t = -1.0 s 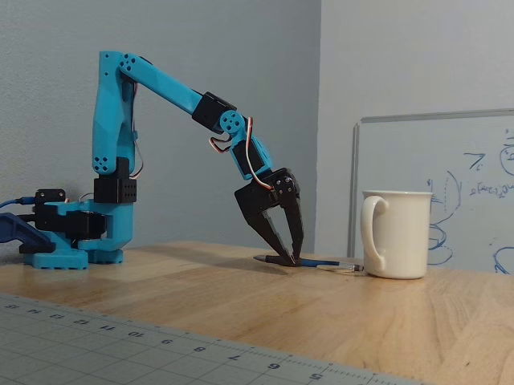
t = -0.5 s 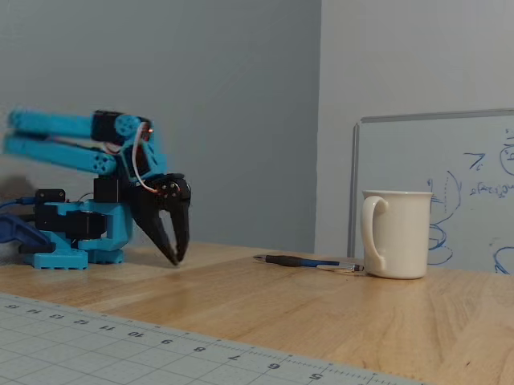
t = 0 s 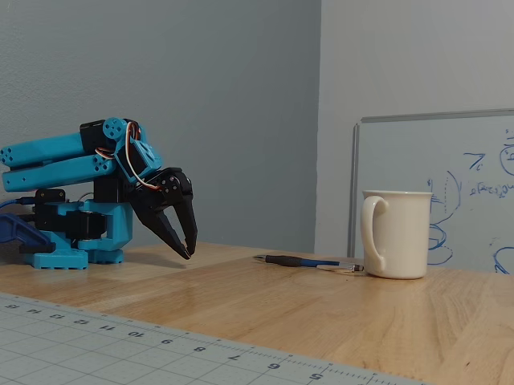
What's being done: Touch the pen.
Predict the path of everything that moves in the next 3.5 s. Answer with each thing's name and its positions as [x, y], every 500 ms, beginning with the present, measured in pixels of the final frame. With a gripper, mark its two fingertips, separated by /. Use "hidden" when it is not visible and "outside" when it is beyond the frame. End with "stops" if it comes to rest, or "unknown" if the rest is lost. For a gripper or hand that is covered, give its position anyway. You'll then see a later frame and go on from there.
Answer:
black two-finger robot gripper: [189, 259]/[191, 254] [199, 250]/[202, 246] [245, 222]/[248, 218] [293, 234]/[297, 230] [303, 255]/[307, 252] [304, 259]/[307, 256] stops

